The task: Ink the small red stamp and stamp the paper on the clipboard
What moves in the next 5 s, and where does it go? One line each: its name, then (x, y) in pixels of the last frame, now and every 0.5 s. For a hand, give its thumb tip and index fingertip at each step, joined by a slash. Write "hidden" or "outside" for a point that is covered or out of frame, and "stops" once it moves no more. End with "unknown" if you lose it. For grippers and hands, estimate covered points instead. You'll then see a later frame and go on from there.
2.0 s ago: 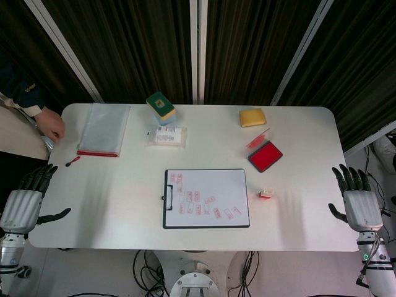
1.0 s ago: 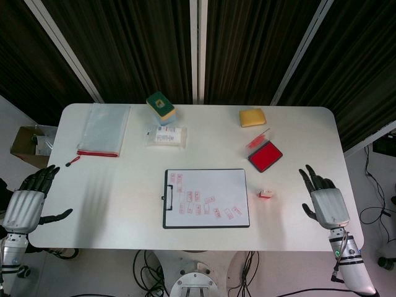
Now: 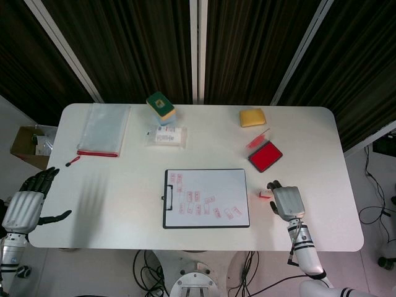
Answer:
small red stamp: (265, 194) (266, 197) (267, 198) (266, 198) (267, 196) (270, 185) (272, 167) (270, 157) (268, 155) (267, 155) (259, 154)
right robot hand: (271, 202)/(268, 187) (269, 202)/(267, 191) (267, 202)/(265, 193) (265, 201)/(264, 194) (265, 199)/(264, 193) (269, 187)/(268, 181) (270, 170)/(269, 163) (268, 160)/(267, 153) (265, 158)/(265, 151) (265, 158)/(264, 151) (258, 157)/(257, 150)

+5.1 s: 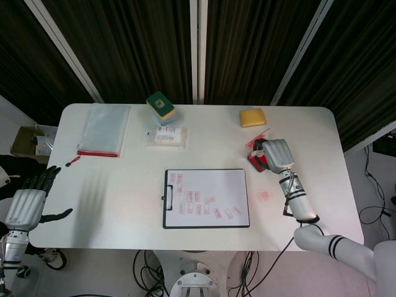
small red stamp: (257, 154) (237, 184) (226, 199) (220, 204) (218, 204) (218, 204) (219, 204) (219, 203) (218, 202) (229, 189) (259, 186)
left robot hand: (72, 209)/(61, 168) (72, 210)/(61, 169) (71, 211)/(59, 170) (69, 212)/(56, 171) (67, 212)/(54, 171) (66, 212)/(53, 171) (66, 212)/(53, 171) (66, 212)/(53, 171) (66, 212)/(53, 171) (69, 212)/(56, 170) (72, 212)/(61, 171)
right robot hand: (256, 157)/(255, 150) (238, 187)/(234, 181) (226, 202)/(223, 196) (220, 207)/(216, 201) (218, 206)/(215, 200) (218, 206)/(214, 200) (218, 206)/(214, 201) (218, 206)/(214, 200) (217, 205)/(213, 199) (228, 192)/(226, 186) (257, 189)/(256, 182)

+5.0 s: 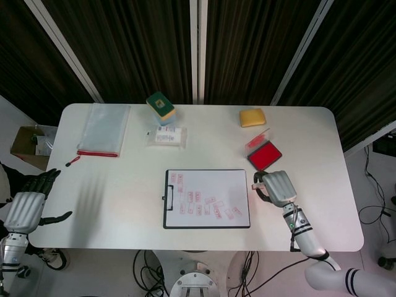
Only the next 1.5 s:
small red stamp: (259, 186) (268, 193) stops
right robot hand: (257, 189)/(256, 182) (267, 196)/(266, 189) (267, 198)/(264, 189) (267, 198)/(262, 187)

